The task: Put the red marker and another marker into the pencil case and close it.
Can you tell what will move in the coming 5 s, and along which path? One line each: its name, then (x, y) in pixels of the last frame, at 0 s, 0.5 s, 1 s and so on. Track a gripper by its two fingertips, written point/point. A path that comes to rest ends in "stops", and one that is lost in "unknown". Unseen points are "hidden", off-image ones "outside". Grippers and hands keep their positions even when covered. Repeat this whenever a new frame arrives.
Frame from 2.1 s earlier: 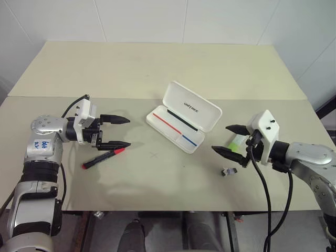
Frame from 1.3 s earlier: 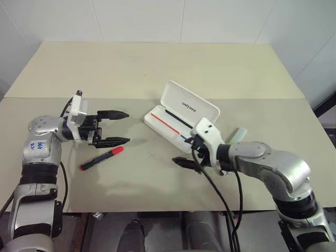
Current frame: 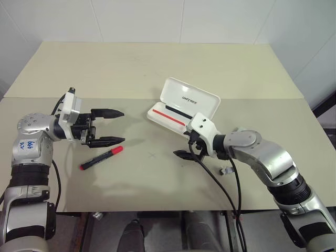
white pencil case: (183, 112) (183, 112) (178, 114) (171, 117) (166, 129) (171, 137) (174, 135) stops
black marker with red cap: (103, 158) (103, 158) (103, 158) (103, 158) (103, 158) (103, 158) (103, 158) (105, 157) (107, 154) (110, 149) (116, 140)
left gripper: (124, 114)/(125, 139) (124, 114)/(125, 139) (125, 115)/(126, 140) (126, 116)/(127, 142) (128, 117)/(129, 143) (130, 117)/(130, 143) (127, 121)/(128, 146) (113, 131)/(119, 153) (107, 139)/(113, 157) (111, 139)/(115, 151) (118, 136)/(120, 142)
right gripper: (183, 133)/(173, 152) (184, 133)/(174, 152) (184, 138)/(176, 152) (179, 145)/(175, 153) (178, 158)/(177, 162) (187, 162)/(187, 167) (193, 156)/(194, 170) (195, 148)/(195, 171) (200, 142)/(198, 169) (205, 139)/(202, 166) (211, 137)/(205, 164)

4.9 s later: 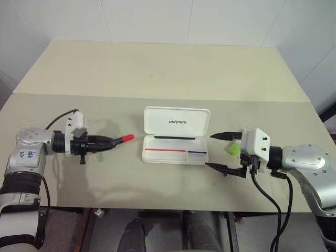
black marker with red cap: (112, 144) (134, 123) (174, 131) (176, 135) (180, 145) (180, 143) stops
pale highlighter with green cap: (237, 141) (237, 141) (237, 141) (237, 141) (237, 141) (237, 141) (238, 141) (242, 143) (249, 149) (247, 145) (213, 136)
left gripper: (114, 140)/(116, 145) (135, 119)/(137, 127) (175, 128)/(175, 135) (179, 132)/(180, 139) (183, 127)/(184, 146) (185, 120)/(182, 146) (166, 113)/(163, 142) (155, 109)/(154, 137) (154, 109)/(153, 137) (151, 108)/(151, 136) (140, 110)/(140, 139)
right gripper: (210, 137)/(205, 163) (213, 138)/(208, 165) (215, 139)/(208, 164) (217, 139)/(209, 164) (217, 139)/(209, 165) (228, 135)/(217, 154) (245, 132)/(232, 134) (257, 134)/(235, 133) (255, 139)/(243, 139) (247, 134)/(238, 135) (197, 122)/(192, 130)

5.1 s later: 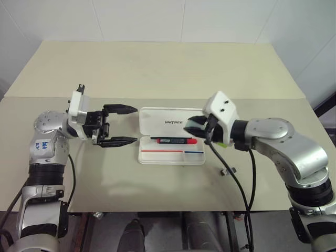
pale highlighter with green cap: (206, 134) (183, 142) (165, 147) (165, 152) (165, 156) stops
small gray and white eraser: (228, 171) (228, 171) (228, 171) (228, 171) (228, 171) (228, 171) (228, 171) (228, 170) (215, 154) (204, 149) (198, 157)
left gripper: (138, 110)/(138, 139) (128, 120)/(128, 148) (123, 127)/(123, 153) (124, 127)/(125, 153) (125, 127)/(126, 153) (127, 127)/(128, 153) (130, 128)/(131, 155) (131, 129)/(132, 155) (133, 128)/(134, 154) stops
right gripper: (187, 119)/(183, 129) (163, 130)/(161, 141) (144, 140)/(143, 150) (145, 140)/(143, 157) (145, 140)/(143, 163) (170, 145)/(170, 170) (201, 154)/(204, 178) (222, 163)/(225, 176) (210, 152)/(211, 158) (199, 141)/(199, 154) (193, 140)/(193, 163)

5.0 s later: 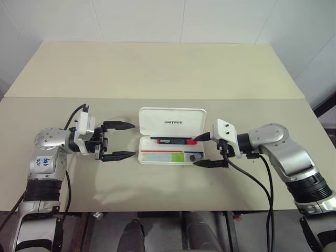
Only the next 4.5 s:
white pencil case: (174, 135) (174, 135) (174, 135) (175, 137) (177, 139) (178, 142) (177, 148) stops
left gripper: (135, 127)/(136, 153) (139, 114)/(142, 139) (146, 108)/(147, 113) (151, 109)/(151, 111) (155, 112)/(155, 114) (159, 115)/(158, 117) (170, 133)/(169, 135) (173, 149)/(172, 151) (173, 144)/(172, 150) (155, 118)/(155, 140)
right gripper: (193, 140)/(193, 163) (200, 128)/(198, 156) (214, 122)/(208, 150) (220, 124)/(215, 151) (227, 126)/(223, 154) (234, 129)/(232, 156) (242, 118)/(243, 145) (241, 117)/(241, 145) (236, 114)/(235, 143) (235, 117)/(234, 145)

